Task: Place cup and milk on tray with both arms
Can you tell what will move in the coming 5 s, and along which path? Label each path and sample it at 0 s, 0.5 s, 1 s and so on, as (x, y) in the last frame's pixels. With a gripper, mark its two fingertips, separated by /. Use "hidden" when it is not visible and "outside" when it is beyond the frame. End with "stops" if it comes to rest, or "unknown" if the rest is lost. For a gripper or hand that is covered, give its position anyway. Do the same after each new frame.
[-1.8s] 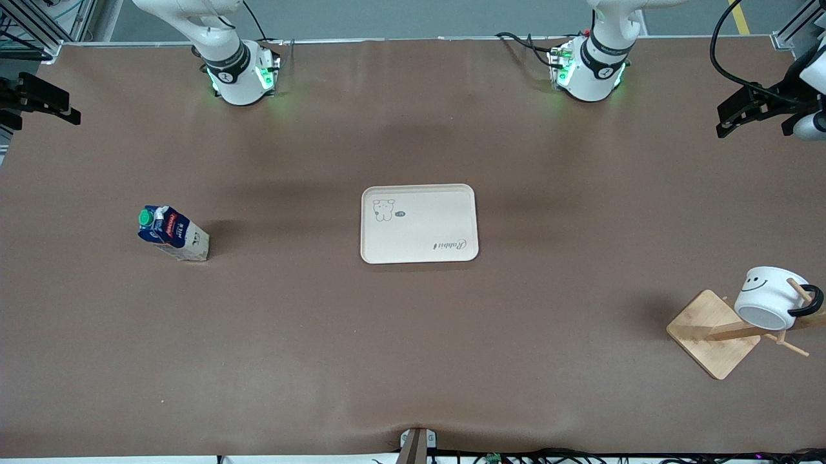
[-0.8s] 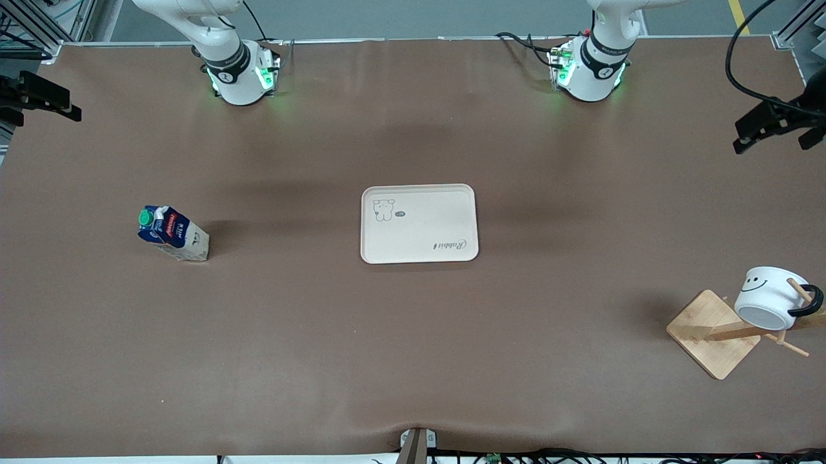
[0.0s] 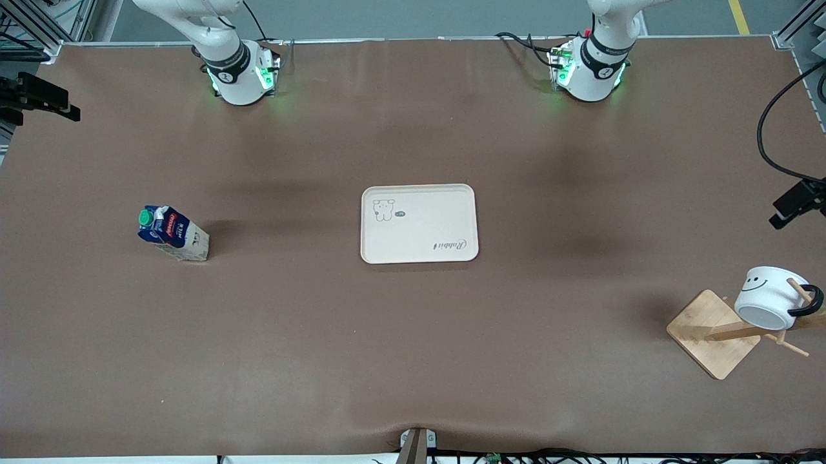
white smiley mug: (773, 298) (773, 298) (773, 298) (773, 298) (772, 305) (777, 303) (773, 299) (761, 293) (690, 276) (603, 254) (513, 216)
robot's left gripper: (777, 225)/(824, 215) (760, 262)/(805, 254) (755, 274)/(801, 270) (757, 284)/(800, 280) (753, 292)/(783, 290) (753, 292)/(759, 292) (751, 292)/(756, 292) (738, 283)/(743, 283) (682, 266)/(685, 265) (583, 242)/(586, 242) (498, 201)/(502, 201)
robot's right gripper: (24, 120)/(78, 116) (24, 120)/(77, 116) (24, 120)/(77, 116) (22, 119)/(74, 116) (21, 120)/(74, 116) (22, 120)/(75, 116) (21, 120)/(74, 116) (21, 120)/(73, 116) (21, 121)/(74, 117) (25, 126)/(77, 122) (35, 137)/(86, 133)

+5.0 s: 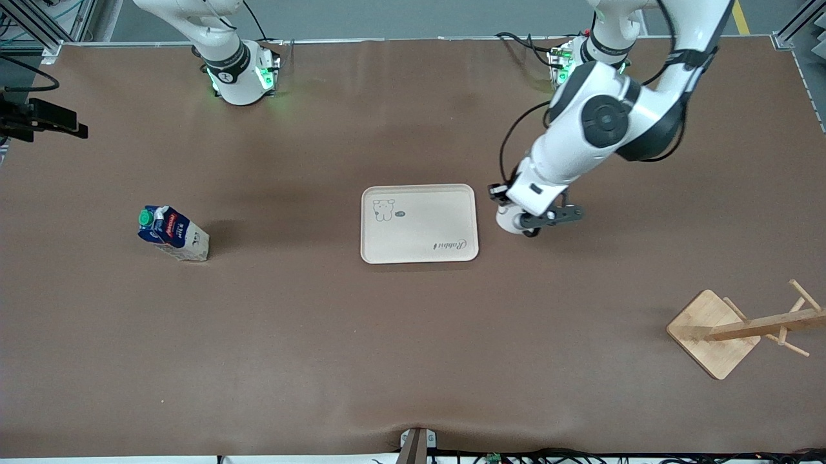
white smiley mug: (515, 217) (477, 203) (454, 197) (451, 199) (455, 202) (459, 205) (461, 206) (461, 206) (457, 207) (449, 208) (447, 208)
blue and white milk carton: (174, 233) (174, 233) (174, 233) (174, 233) (174, 233) (174, 233) (174, 233) (176, 233) (176, 230) (174, 220) (179, 211)
robot's left gripper: (501, 202)/(504, 202) (463, 198)/(466, 197) (432, 198)/(435, 197) (436, 204)/(439, 202) (432, 212)/(448, 203) (424, 226)/(454, 208) (471, 226)/(501, 205) (492, 213)/(522, 194) (485, 206)/(514, 188) (470, 210)/(498, 191) (489, 231)/(518, 209)
robot's right gripper: (35, 137)/(85, 133) (61, 159)/(107, 156) (68, 167)/(112, 166) (105, 183)/(144, 188) (119, 207)/(159, 211) (126, 211)/(166, 216) (135, 219)/(173, 223) (143, 220)/(179, 224) (154, 218)/(174, 220) (148, 209)/(168, 211) (148, 194)/(170, 195)

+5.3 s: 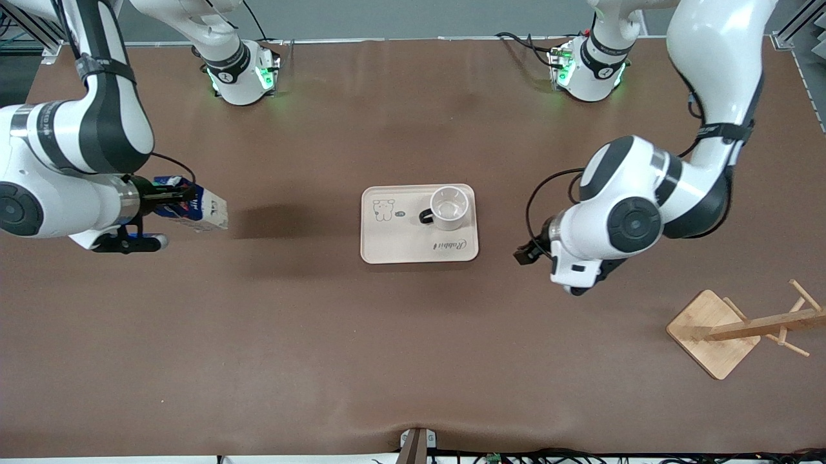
blue and white milk carton: (192, 205) (258, 202) (330, 207) (364, 210) hidden hidden (379, 215) stops
robot's left gripper: (522, 250)/(554, 226) (605, 260)/(643, 236) (676, 227)/(725, 211) (715, 181)/(775, 174) (706, 150)/(764, 147) (707, 145)/(766, 141) (714, 146)/(772, 142) (710, 150)/(768, 147) (711, 150)/(769, 146) (713, 150)/(770, 146) (704, 145)/(762, 142)
robot's right gripper: (167, 192)/(189, 191) (234, 186)/(256, 185) (315, 197)/(336, 196) (355, 204)/(375, 203) (369, 201)/(389, 200) (365, 203)/(388, 203) (358, 203)/(395, 202) (358, 203)/(395, 202) (359, 204)/(397, 202) (362, 208)/(400, 206) (308, 210)/(350, 213)

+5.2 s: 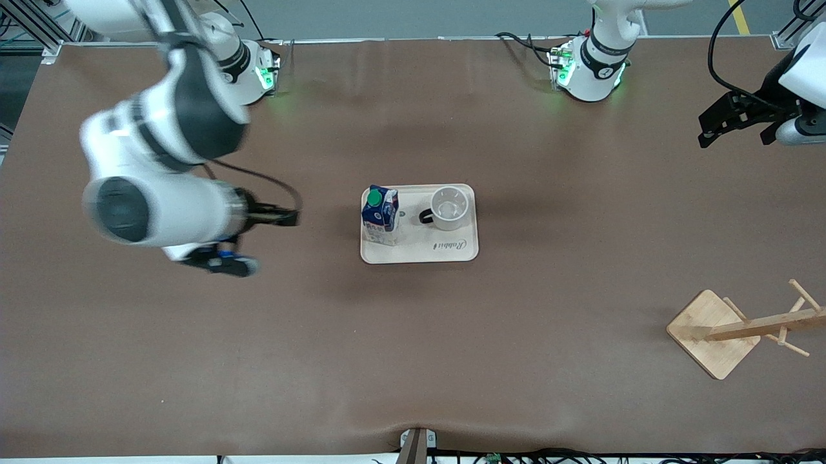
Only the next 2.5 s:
robot's right gripper: (252, 206)/(295, 215) (150, 192)/(193, 208) (82, 154)/(131, 170) (26, 130)/(80, 126) (23, 128)/(77, 124) (29, 124)/(82, 122)

